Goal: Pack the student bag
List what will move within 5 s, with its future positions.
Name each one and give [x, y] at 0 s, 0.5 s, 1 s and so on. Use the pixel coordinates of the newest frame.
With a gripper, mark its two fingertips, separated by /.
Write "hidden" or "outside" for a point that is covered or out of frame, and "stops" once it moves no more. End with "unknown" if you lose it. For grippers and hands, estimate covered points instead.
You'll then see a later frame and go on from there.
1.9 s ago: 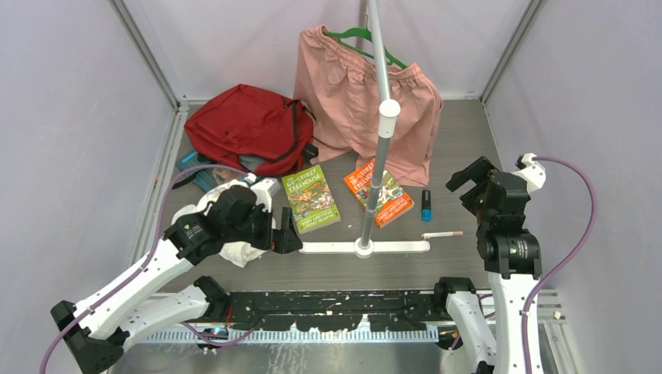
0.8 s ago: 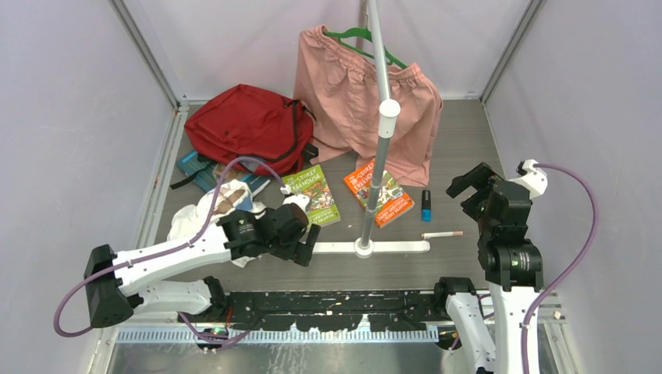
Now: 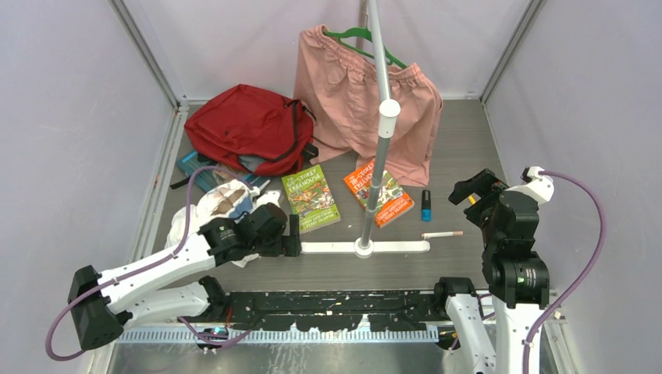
red backpack: [249, 129] [249, 129] [249, 129] [249, 129] [249, 129] [245, 129] [238, 125] [245, 149] [253, 167] [255, 181] [255, 185]
robot's left gripper: [269, 245]/[299, 246] [253, 220]/[284, 216] [245, 212]/[277, 210] [249, 152]/[281, 155] [269, 148]/[298, 155] [274, 149]/[275, 149] [227, 107]/[228, 107] [214, 109]/[215, 109] [242, 162]/[242, 162] [239, 171]/[268, 172] [277, 173]/[305, 181]
robot's right gripper: [459, 183]/[488, 203] [466, 123]/[499, 123] [440, 133]/[464, 121] [443, 132]/[468, 132] [445, 137]/[473, 142] [450, 137]/[480, 145] [449, 139]/[480, 147] [449, 143]/[479, 150] [445, 144]/[474, 152] [440, 149]/[468, 158] [424, 191]/[451, 206]

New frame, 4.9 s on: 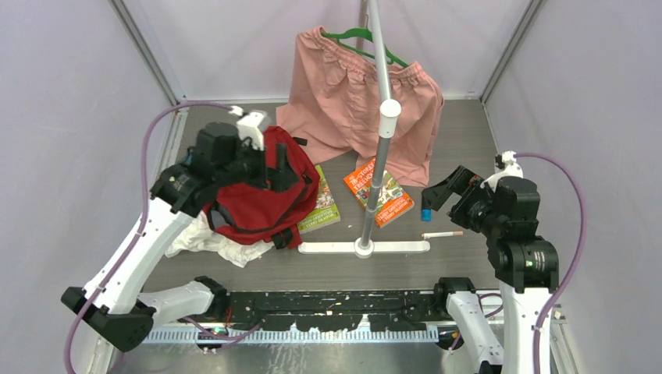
white and grey clothes rack: [376, 139] [376, 139] [376, 139] [408, 142] [430, 145] stops
green hanger: [364, 44] [364, 44] [364, 44] [374, 47] stops
robot's left gripper: [268, 169]/[297, 176] [317, 214]/[341, 228] [310, 201]/[340, 204] [362, 217]/[392, 222] [381, 212]/[412, 218] [321, 172]/[352, 170] [285, 160]/[315, 154] [286, 162]/[317, 156] [288, 164]/[318, 159] [277, 162]/[308, 157] [261, 163]/[292, 155]
robot's right gripper: [425, 190]/[452, 205] [429, 174]/[456, 186] [448, 175]/[477, 183] [451, 177]/[481, 186] [479, 188]/[514, 191] [407, 219]/[419, 199] [404, 210]/[420, 206] [412, 192]/[423, 198] [413, 191]/[422, 195] [430, 201]/[437, 174] [458, 61]/[456, 38]

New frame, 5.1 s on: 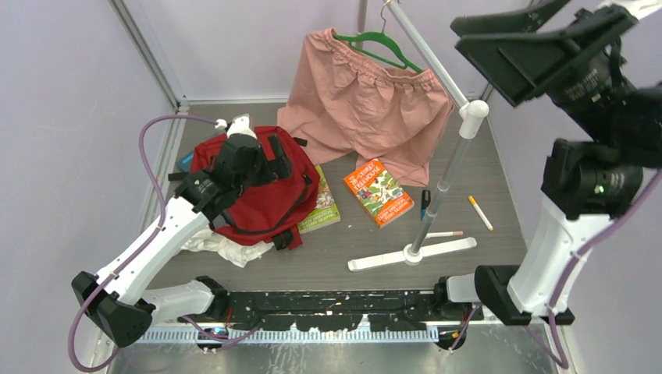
white and grey clothes rack: [429, 143] [429, 143] [429, 143] [429, 143] [438, 142] [450, 142] [459, 141] stops
robot's left gripper: [259, 171]/[289, 163] [255, 175]/[286, 166] [244, 189]/[275, 180] [237, 197]/[267, 187] stops
robot's right gripper: [454, 32]/[450, 16] [298, 125]/[309, 108] [286, 191]/[315, 168] [338, 217]/[368, 200] [391, 193]/[426, 187] [418, 179]/[454, 179] [415, 168]/[450, 168] [366, 224]/[392, 218] [371, 229]/[395, 229] [377, 226]/[397, 226] [399, 219]/[420, 221]

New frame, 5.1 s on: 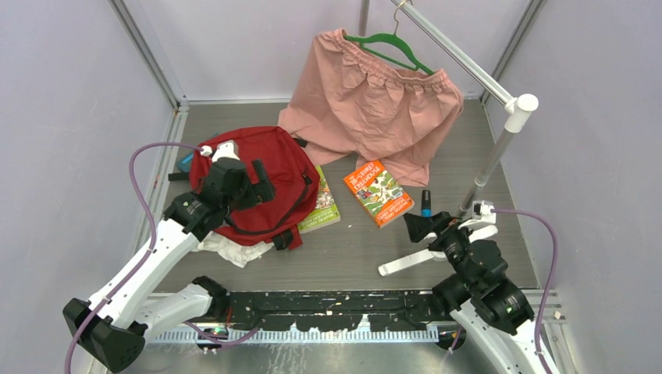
red backpack: [255, 185] [255, 185] [255, 185] [255, 185] [255, 185] [255, 185] [255, 185] [255, 187] [255, 190] [253, 196] [252, 200]
white and grey clothes rack: [462, 141] [472, 135] [483, 132] [488, 132] [491, 131] stops
robot's left gripper: [242, 197]/[272, 187] [243, 197]/[273, 187] [242, 197]/[273, 189] [237, 198]/[268, 191] [235, 191]/[268, 187] [259, 200]/[290, 202] [271, 202]/[302, 208] [278, 205]/[290, 207] [232, 147]/[233, 147] [240, 150]/[241, 150] [245, 155]/[246, 155]
robot's right gripper: [406, 213]/[428, 218] [431, 197]/[458, 210] [443, 182]/[472, 198] [439, 172]/[462, 186] [426, 182]/[452, 188] [407, 181]/[434, 179] [349, 219]/[376, 200] [359, 223]/[388, 209] [339, 222]/[369, 214] [323, 206]/[350, 208] [322, 207]/[323, 207]

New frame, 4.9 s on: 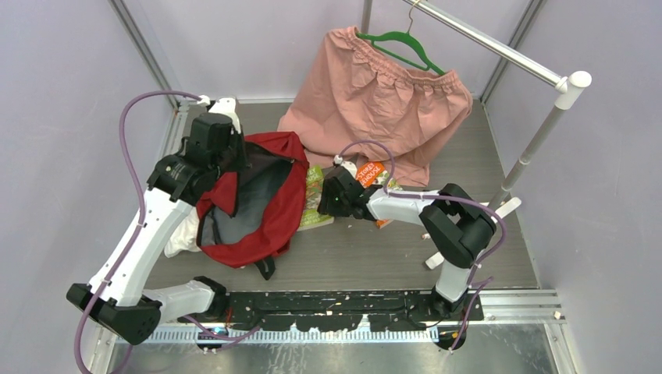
red backpack: [251, 199] [254, 201] [261, 204] [271, 208] [280, 212] stops
green book: [310, 198] [322, 209] [350, 207] [336, 204] [321, 199] [314, 186] [310, 184] [310, 179] [313, 175] [299, 166] [287, 160]
robot's left gripper: [244, 154]/[245, 154] [248, 156]/[249, 156] [302, 169]/[303, 169] [253, 160]/[285, 162] [270, 206]/[292, 197] [286, 209]/[298, 192] [291, 196]/[297, 179] [285, 178]/[285, 176] [297, 170]/[298, 168] [270, 164]/[271, 161] [266, 166]/[267, 163]
robot's right gripper: [320, 210]/[330, 210] [333, 216]/[337, 215] [374, 200]/[378, 199] [376, 204]/[380, 203] [337, 190]/[340, 190] [331, 175]/[334, 176] [326, 177]/[329, 178] [326, 182]/[335, 184] [332, 213]/[348, 214] [318, 205]/[325, 214] [301, 202]/[302, 212]

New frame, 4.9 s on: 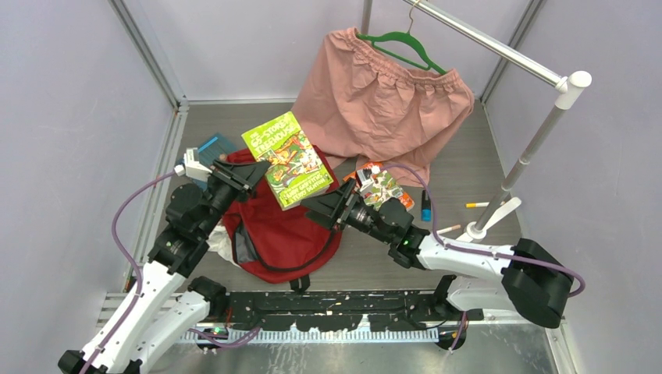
green book: [288, 160] [287, 160] [287, 160] [283, 161] [280, 162] [280, 162] [283, 163] [330, 179] [376, 194] [387, 199] [384, 200]
robot's left gripper: [265, 165]/[266, 162] [266, 166]/[267, 162] [265, 165]/[266, 162] [261, 167]/[262, 164] [262, 168]/[263, 165] [261, 168]/[262, 164] [262, 168]/[263, 165] [263, 179]/[280, 169] [298, 227]/[321, 235] [313, 233]/[336, 248] [308, 239]/[328, 253]
robot's right gripper: [302, 202]/[305, 213] [297, 196]/[297, 205] [289, 196]/[291, 207] [296, 188]/[300, 198] [306, 178]/[311, 187] [303, 177]/[307, 183] [304, 177]/[306, 179] [345, 202]/[348, 204] [395, 202]/[401, 204] [401, 210]/[408, 212] [396, 210]/[402, 212]

